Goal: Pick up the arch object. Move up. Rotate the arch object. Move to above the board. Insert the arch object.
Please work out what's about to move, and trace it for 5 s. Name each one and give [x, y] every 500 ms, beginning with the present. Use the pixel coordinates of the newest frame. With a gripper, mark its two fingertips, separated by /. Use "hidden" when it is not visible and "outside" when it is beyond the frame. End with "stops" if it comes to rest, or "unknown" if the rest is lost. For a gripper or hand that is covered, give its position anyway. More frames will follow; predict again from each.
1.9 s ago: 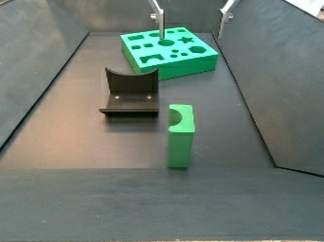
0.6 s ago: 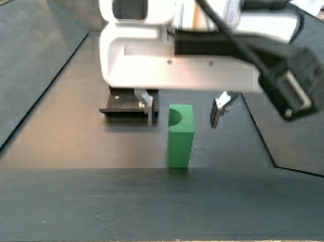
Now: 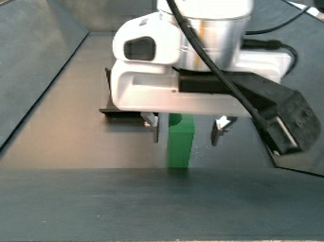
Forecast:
green arch block: [181, 135] [183, 136] [184, 136] [185, 131] [188, 110] [199, 66] [206, 21] [207, 13] [206, 30] [205, 47] [201, 70]
gripper: [159, 139]/[209, 141] [175, 140]/[197, 141] [177, 140]/[199, 141] [176, 137]/[199, 138] [178, 115]/[203, 117] [190, 70]/[214, 72] [200, 15]/[223, 17] outside [201, 18]/[221, 18] [196, 49]/[214, 49] [193, 72]/[210, 72]

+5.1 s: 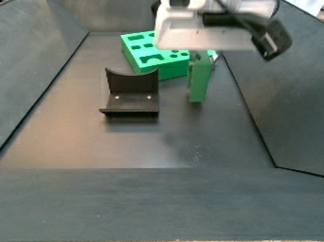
gripper: [193, 76]/[209, 76] [182, 81]/[217, 81] [182, 81]/[217, 81] [182, 81]/[217, 81] [182, 70]/[219, 71] [186, 48]/[226, 50] [187, 48]/[226, 56] [190, 46]/[224, 59] [195, 44]/[219, 61] [201, 44]/[213, 62] [202, 50]/[210, 69]

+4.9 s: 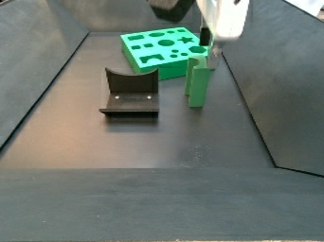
green arch block: [197, 81] [197, 81] [202, 74] [210, 56] [222, 25] [231, 4] hidden hidden hidden hidden hidden
gripper: [203, 46]/[211, 65] [200, 65]/[207, 86] [202, 76]/[205, 85] [212, 52]/[217, 60] [224, 20]/[229, 26] outside outside outside outside outside outside

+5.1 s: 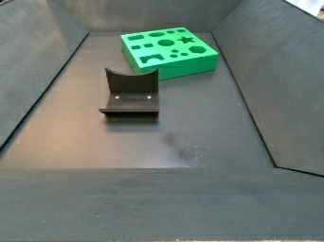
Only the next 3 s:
green arch block: hidden hidden [167, 0] [162, 0] [159, 13] [155, 27] [152, 40]
gripper: outside outside outside outside [141, 19]/[155, 18] [142, 32]/[155, 30] [143, 40]/[156, 39]

